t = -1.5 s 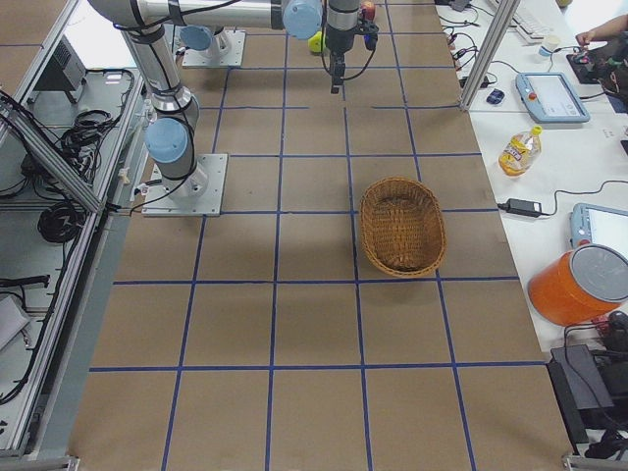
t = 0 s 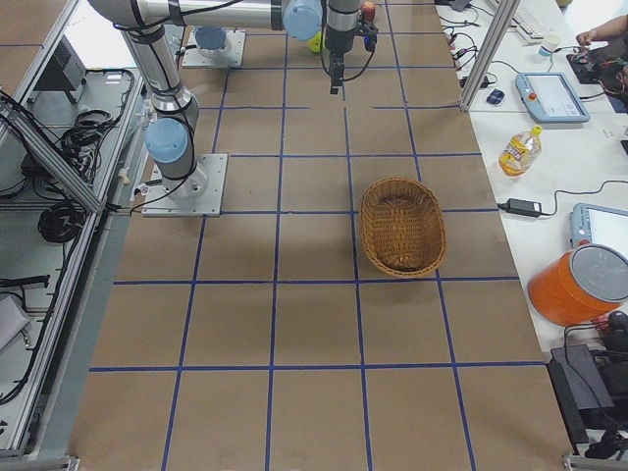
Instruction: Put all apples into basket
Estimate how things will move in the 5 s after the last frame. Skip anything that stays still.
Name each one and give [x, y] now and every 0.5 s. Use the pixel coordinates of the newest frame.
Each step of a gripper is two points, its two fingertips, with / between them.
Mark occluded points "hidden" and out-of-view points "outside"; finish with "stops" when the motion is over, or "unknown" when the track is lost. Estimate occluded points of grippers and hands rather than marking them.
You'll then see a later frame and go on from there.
green apple: [317, 42] [319, 42] [320, 41] [324, 51] [331, 70] [338, 89] [340, 98] stops
robot's left gripper: [319, 17]/[315, 28] [320, 30]/[316, 41] [320, 35]/[317, 45] [331, 39]/[330, 47] [338, 64]/[341, 72] [339, 88]/[341, 96] [339, 91]/[342, 100] [345, 70]/[349, 80] [342, 29]/[344, 39] outside/[329, 6] outside/[325, 2]

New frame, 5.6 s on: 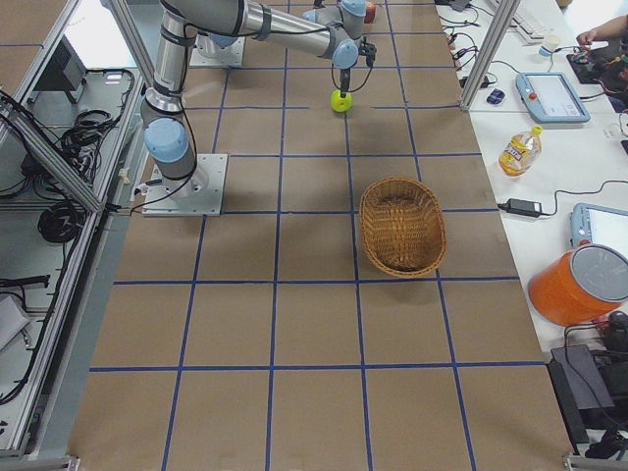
green apple: [341, 100] [341, 99] [341, 99] [353, 118] [375, 157] [393, 199] [403, 231] [406, 241] [407, 246] stops
dark red apple: hidden hidden hidden [323, 12] [328, 12] [335, 21] [341, 42] [343, 68] [341, 90] [341, 98] [342, 98]
robot's left gripper: [321, 2]/[316, 13] [322, 8]/[316, 19] [324, 8]/[319, 18] [324, 7]/[320, 16] [328, 5]/[324, 14] [338, 13]/[334, 23] [346, 37]/[347, 47] [347, 71]/[350, 80] [343, 89]/[345, 98] [344, 86]/[347, 98] [349, 65]/[354, 75]
robot's right gripper: [344, 83]/[344, 98] [344, 89]/[344, 104] [343, 95]/[343, 107] [354, 91]/[354, 104] [379, 138]/[381, 153] [397, 191]/[400, 208] [408, 227]/[411, 245] [410, 235]/[413, 253] [409, 240]/[413, 257] [410, 236]/[416, 258] [406, 209]/[412, 232]

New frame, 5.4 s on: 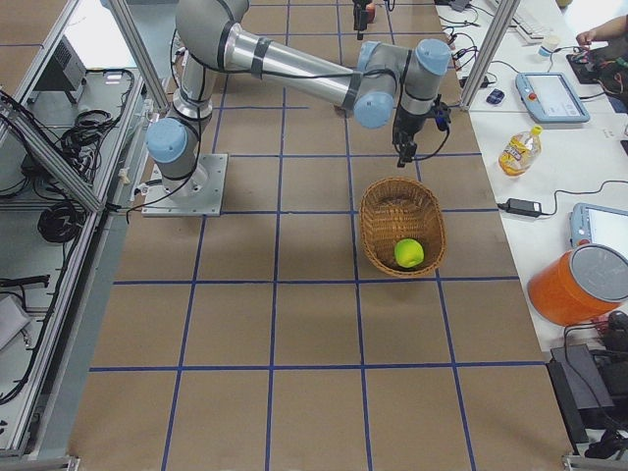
dark red apple: [342, 99] [342, 99] [342, 99] [342, 99] [346, 98] [350, 98] [355, 97] [368, 121] [387, 163] [403, 202] [403, 216]
red-yellow apple: [367, 12] hidden hidden hidden hidden hidden hidden hidden hidden [359, 70] [345, 87]
robot's left gripper: [357, 28]/[361, 38] outside/[361, 10] outside/[359, 1] outside/[363, 4] [367, 5]/[365, 15] [367, 9]/[365, 19] [369, 9]/[367, 17] [373, 10]/[370, 18] [368, 28]/[368, 37] [358, 66]/[360, 78] [340, 90]/[341, 102]
robot's right gripper: [395, 142]/[400, 163] [370, 85]/[376, 103] [350, 79]/[358, 95] [342, 82]/[350, 99] [340, 85]/[347, 102] [340, 89]/[348, 106] [347, 90]/[353, 104] [376, 102]/[376, 118] [396, 148]/[398, 165] [405, 193]/[410, 212] [407, 212]/[413, 231]

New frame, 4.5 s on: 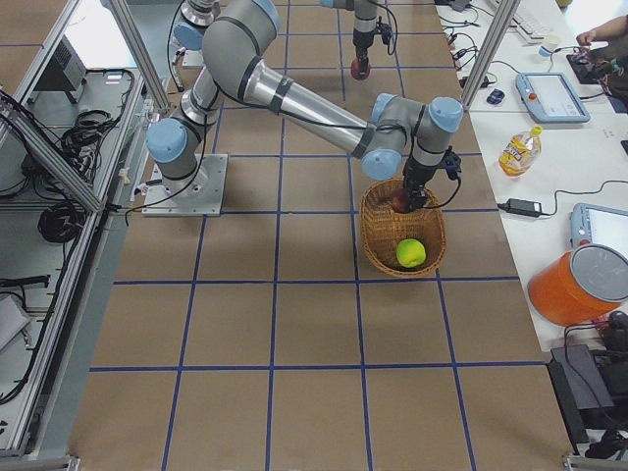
dark red apple: [403, 200] [403, 214] [404, 224] stops
red-yellow apple: [360, 69] [347, 85] [338, 96] [338, 96] hidden [338, 96] [338, 96] [338, 96] [340, 94] [344, 91] [348, 87]
robot's left gripper: [360, 62]/[362, 73] [341, 89]/[343, 101] [338, 89]/[342, 101] [345, 60]/[350, 72] [335, 13]/[339, 25] outside/[316, 1] outside/[325, 0] outside stops
robot's right gripper: [404, 190]/[409, 209] [408, 211]/[413, 230] [403, 217]/[408, 236] [397, 197]/[403, 221] [386, 135]/[390, 157] [360, 88]/[360, 105] [347, 84]/[343, 101] [344, 83]/[338, 100] [342, 84]/[336, 101] [341, 87]/[336, 103] [347, 84]/[343, 98]

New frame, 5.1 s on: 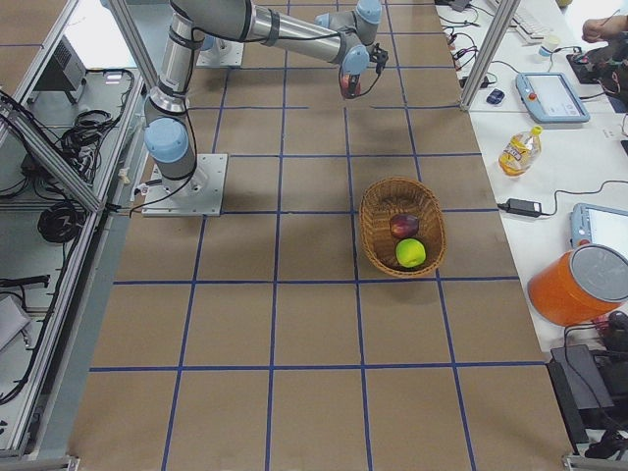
red-yellow apple: [349, 86] [364, 122] [378, 158] [390, 188] [394, 199] [397, 207] stops
robot's right gripper: [351, 82]/[347, 97] [372, 98]/[371, 114] [386, 151]/[389, 169] [392, 186]/[396, 206] [397, 197]/[401, 216] [394, 188]/[398, 211] [385, 154]/[388, 178] [366, 94]/[367, 116] [337, 69]/[336, 89] [325, 67]/[324, 87] [324, 67]/[323, 87]

